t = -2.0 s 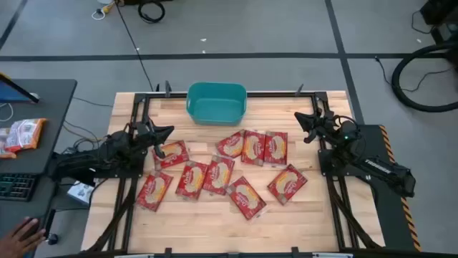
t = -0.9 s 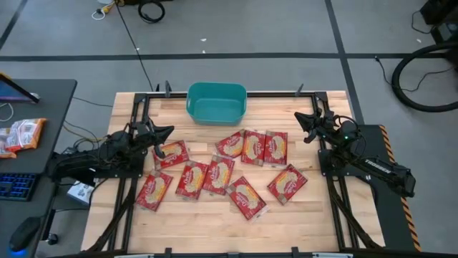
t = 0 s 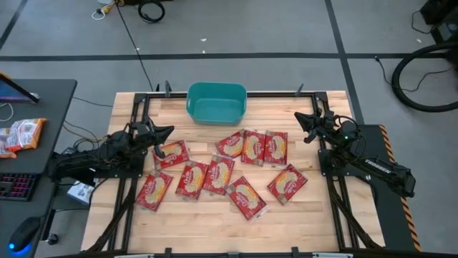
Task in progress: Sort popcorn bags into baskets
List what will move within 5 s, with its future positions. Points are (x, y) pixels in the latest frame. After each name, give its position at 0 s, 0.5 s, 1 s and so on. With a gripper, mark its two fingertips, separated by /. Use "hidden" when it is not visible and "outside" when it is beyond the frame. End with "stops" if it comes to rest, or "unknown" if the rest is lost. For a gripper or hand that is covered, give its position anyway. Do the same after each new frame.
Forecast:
robot's left gripper: (174, 126)/(174, 127) (174, 126)/(174, 127) (174, 128)/(175, 129) (177, 138)/(177, 139) (189, 149)/(189, 150) (190, 153)/(191, 156) (181, 157)/(182, 163) (176, 157)/(178, 165) (174, 158)/(176, 166) (172, 158)/(175, 166) (170, 157)/(173, 165)
robot's right gripper: (295, 114)/(295, 113) (295, 114)/(295, 113) (295, 114)/(295, 113) (295, 114)/(295, 113) (301, 111)/(301, 110) (294, 126)/(293, 125) (278, 148)/(278, 147) (262, 157)/(262, 157) (259, 155)/(259, 154) (257, 150)/(257, 150) (257, 150)/(257, 149)

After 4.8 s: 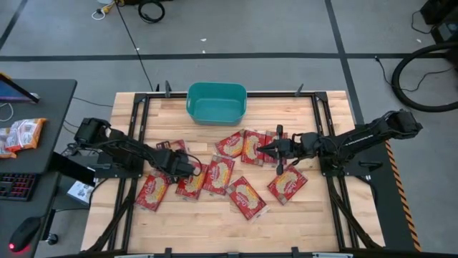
red popcorn bag: (171, 153) (172, 152) (179, 153) (196, 142) (215, 122) (217, 111) stops
red popcorn bag: (192, 180) (192, 180) (192, 180) (192, 180) (192, 180) (192, 180) (192, 180) (192, 180) (190, 176) (188, 172) (188, 165)
robot's left gripper: (170, 158)/(173, 166) (171, 159)/(172, 163) (175, 159)/(175, 159) (195, 144)/(195, 144) (212, 124)/(212, 124) (215, 109)/(215, 109) (215, 108)/(215, 115) (214, 144)/(214, 150) (196, 178)/(195, 184) (185, 166)/(184, 173) (190, 148)/(188, 154)

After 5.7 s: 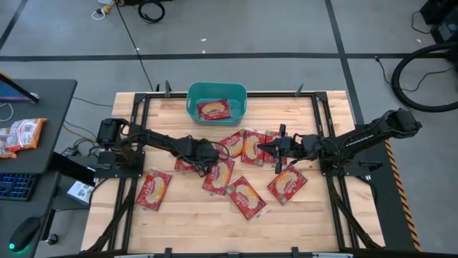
red popcorn bag: (188, 156) (186, 155) (180, 151) (183, 153) (189, 156) (190, 154) (191, 152) (192, 151) (204, 136) (215, 120) (214, 115)
robot's left gripper: (198, 152)/(203, 160) (194, 152)/(199, 161) (189, 157)/(189, 158) (188, 154)/(188, 154) (195, 154)/(196, 156) (194, 158)/(196, 168) (191, 155)/(193, 163) (191, 158)/(191, 158) (202, 146)/(202, 146) (213, 119)/(213, 119) (214, 102)/(214, 104)

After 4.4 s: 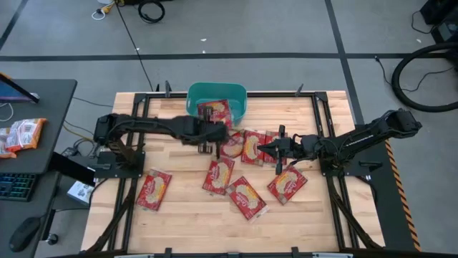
red popcorn bag: (215, 121) (214, 116) (214, 110) stops
red popcorn bag: (154, 191) (154, 191) (154, 191) (154, 191) (153, 191) (155, 175) (182, 153) (184, 153) (183, 152) (183, 151) (181, 148)
robot's left gripper: (212, 125)/(212, 125) (215, 102)/(215, 103) (216, 117)/(217, 125) (195, 167)/(195, 174) (159, 185)/(159, 191) (156, 169)/(156, 176) (185, 150)/(182, 155) (190, 157)/(190, 163) (190, 157)/(193, 166) (184, 155)/(187, 165) (182, 158)/(183, 160)

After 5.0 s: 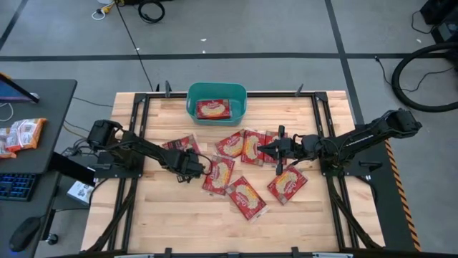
red popcorn bag: (181, 148) (190, 148) (210, 126) (215, 109) (217, 101) stops
red popcorn bag: (218, 175) (218, 175) (218, 175) (218, 175) (218, 175) (216, 174) (212, 172) (207, 170) (205, 167) (203, 165) (202, 163)
robot's left gripper: (182, 158)/(183, 160) (187, 153)/(187, 153) (205, 132)/(205, 132) (213, 109)/(213, 109) (213, 103)/(213, 107) (226, 136)/(225, 143) (221, 167)/(221, 173) (212, 168)/(208, 174) (209, 167)/(207, 173) (209, 170)/(210, 180) (205, 168)/(206, 178)

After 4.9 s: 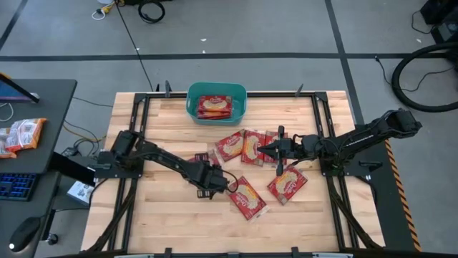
red popcorn bag: (202, 163) (201, 161) (203, 152) (207, 138) (210, 122) (213, 107) (214, 102) stops
red popcorn bag: (233, 145) (233, 145) (233, 145) (233, 145) (233, 145) (233, 145) (233, 145) (231, 145) (228, 145) (228, 145) (214, 147)
robot's left gripper: (206, 168)/(207, 179) (204, 170)/(204, 171) (205, 163)/(205, 163) (210, 134)/(210, 134) (218, 106)/(218, 106) (215, 102)/(215, 105) (230, 124)/(229, 132) (231, 141)/(231, 147) (203, 149)/(203, 155) (228, 144)/(228, 150) (218, 147)/(218, 153)

